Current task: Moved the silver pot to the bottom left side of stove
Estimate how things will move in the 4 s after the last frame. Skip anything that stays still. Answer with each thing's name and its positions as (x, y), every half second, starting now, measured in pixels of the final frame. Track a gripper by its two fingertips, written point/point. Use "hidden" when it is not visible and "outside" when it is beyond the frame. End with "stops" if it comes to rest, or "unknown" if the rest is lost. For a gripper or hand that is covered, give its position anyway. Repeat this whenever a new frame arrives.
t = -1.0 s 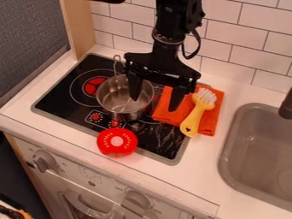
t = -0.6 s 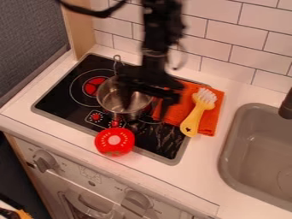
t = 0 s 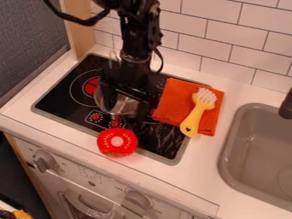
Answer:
silver pot: (122, 94) (120, 95) (110, 92) (101, 88) (70, 84) (51, 89) (46, 98) (45, 101) (45, 101)
black robot gripper: (109, 110)/(139, 126) (118, 111)/(144, 124) (121, 108)/(138, 115) (124, 105)/(133, 106) (94, 98)/(101, 99) (73, 100)/(81, 102) (65, 107)/(76, 110) (60, 104)/(82, 110) (58, 100)/(88, 107)

